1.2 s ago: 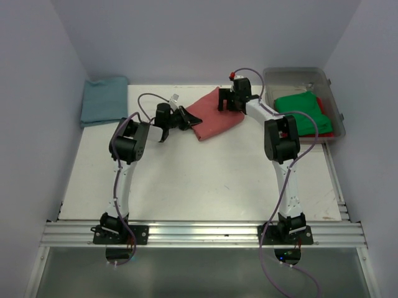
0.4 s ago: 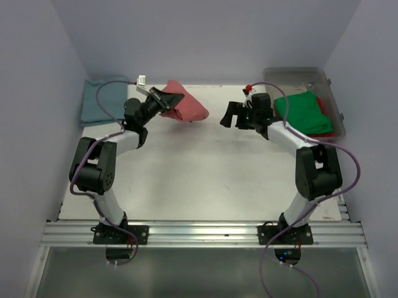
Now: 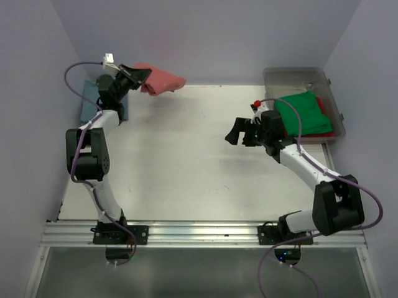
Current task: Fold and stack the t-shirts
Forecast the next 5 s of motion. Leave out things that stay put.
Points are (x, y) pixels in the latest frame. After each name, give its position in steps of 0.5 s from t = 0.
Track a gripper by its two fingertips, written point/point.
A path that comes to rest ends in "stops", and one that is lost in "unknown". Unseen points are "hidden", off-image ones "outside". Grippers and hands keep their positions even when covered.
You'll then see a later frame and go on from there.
folded salmon-red t-shirt: (159, 80) (122, 67) (107, 70) (108, 88) (109, 99) (108, 104) (108, 106) stops
left gripper: (152, 70)/(150, 73) (116, 55)/(115, 58) (102, 60)/(101, 63) (105, 89)/(104, 92) (106, 98)/(105, 104) (104, 88)/(103, 100) (102, 72)/(103, 87) (119, 113)/(118, 116) (127, 110)/(129, 114) (144, 100)/(155, 106) (162, 111)/(169, 122)
right gripper: (228, 140)/(245, 145) (231, 153)/(248, 156) (233, 156)/(249, 159) (234, 156)/(252, 159) (235, 156)/(253, 160) (236, 157)/(254, 161) (236, 158)/(254, 163) (236, 159)/(255, 163) (238, 156)/(257, 161) (241, 148)/(259, 154) (246, 138)/(263, 147)

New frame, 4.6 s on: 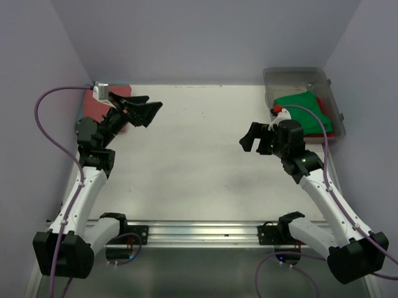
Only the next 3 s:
left gripper: (149, 97)/(162, 104) (166, 115)/(171, 127) (175, 123)/(175, 139) (169, 109)/(175, 127) (162, 115)/(166, 141) (160, 120)/(165, 146) (159, 120)/(164, 146)
right gripper: (242, 146)/(259, 153) (246, 136)/(264, 146) (244, 135)/(264, 147) (261, 124)/(275, 130) (279, 114)/(291, 119) (266, 113)/(279, 117) (245, 124)/(258, 126)

